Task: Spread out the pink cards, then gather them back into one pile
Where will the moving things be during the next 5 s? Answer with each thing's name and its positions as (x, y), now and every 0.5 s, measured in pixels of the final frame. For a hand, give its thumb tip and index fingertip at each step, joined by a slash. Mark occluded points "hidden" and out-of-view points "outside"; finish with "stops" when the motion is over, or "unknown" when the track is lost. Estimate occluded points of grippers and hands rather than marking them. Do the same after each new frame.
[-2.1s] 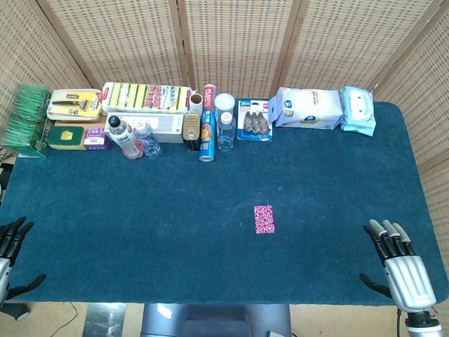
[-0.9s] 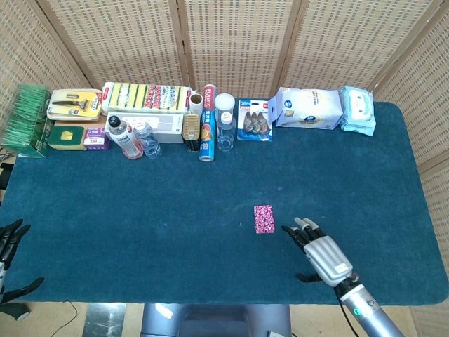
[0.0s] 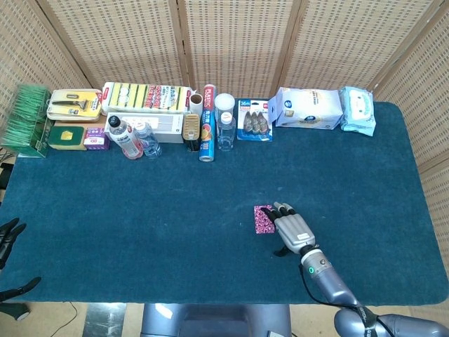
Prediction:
pink patterned card: (264, 219) (264, 218) (248, 225) (237, 234) (233, 242) stops
pink patterned card: (264, 219) (264, 219) (257, 222) (257, 222) (257, 222) (257, 222) (257, 222) (257, 222) (260, 228) (261, 233) (261, 234)
right robot hand: (274, 253)/(261, 209) (273, 251)/(260, 206) (260, 259)/(244, 216) (253, 269)/(234, 226) (247, 277)/(224, 234) (255, 265)/(237, 221) (262, 259)/(247, 215) (264, 260)/(249, 216) (268, 267)/(252, 223) (271, 275)/(252, 230) (269, 274)/(250, 229)

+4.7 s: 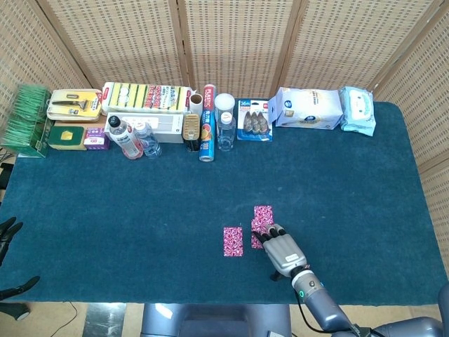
pink patterned card: (261, 234) (261, 234) (261, 234) (267, 236) (275, 239) (284, 239) (288, 239) stops
right robot hand: (272, 277)/(253, 232) (268, 272)/(248, 227) (266, 272)/(246, 230) (271, 272)/(251, 230) (280, 271)/(262, 230) (291, 268)/(274, 227) (293, 262)/(277, 221) (289, 248)/(273, 209) (278, 237)/(263, 201) (263, 237)/(246, 204) (260, 232)/(238, 204)

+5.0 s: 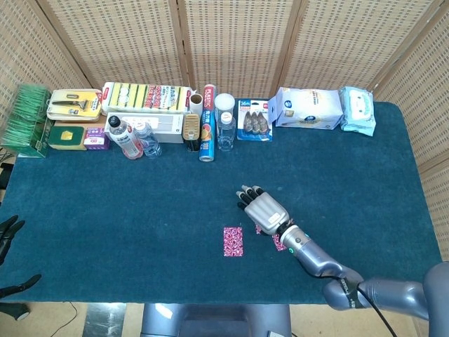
right robot hand: (260, 232)/(238, 204) (269, 228)/(246, 200) (277, 225)/(254, 197) (277, 227)/(254, 200) (269, 231)/(246, 203) (262, 230)/(241, 202) (263, 228)/(244, 201) (266, 228)/(248, 201) stops

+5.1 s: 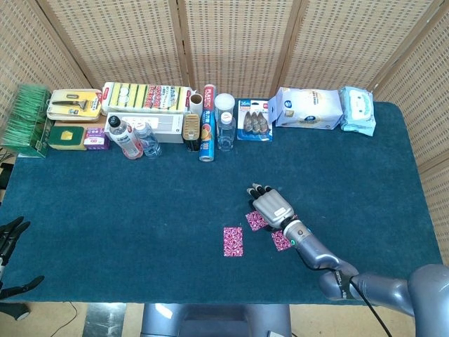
pink patterned card: (262, 218) (262, 218) (262, 219) (263, 219) (267, 218) (280, 219) (291, 224) (292, 231) (292, 236) stops
right robot hand: (267, 227)/(249, 203) (267, 227)/(250, 202) (267, 227)/(251, 202) (269, 227)/(252, 202) (273, 226)/(257, 201) (285, 227)/(271, 201) (297, 235)/(283, 208) (299, 241)/(285, 214) (298, 245)/(284, 218) stops

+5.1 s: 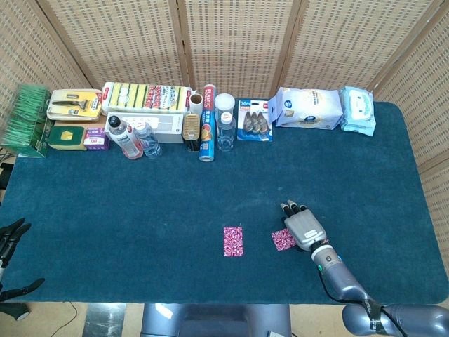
right robot hand: (297, 246)/(283, 220) (297, 247)/(283, 220) (294, 249)/(279, 222) (293, 250)/(276, 221) (281, 256)/(263, 223) (270, 261)/(249, 230) (258, 261)/(236, 228) (252, 256)/(231, 224) (244, 257)/(224, 227) stops

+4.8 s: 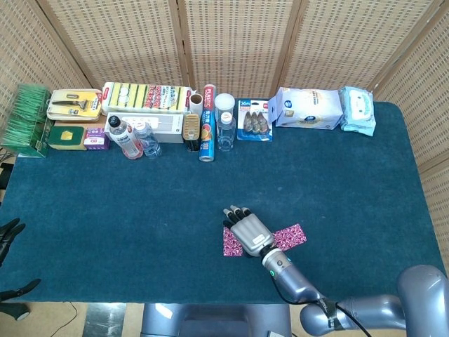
right robot hand: (246, 253)/(224, 223) (243, 256)/(222, 225) (235, 254)/(214, 223) (238, 248)/(216, 217) (239, 247)/(218, 218) (239, 247)/(219, 221) (239, 247)/(220, 221) (242, 247)/(223, 220) (242, 247)/(222, 222) stops

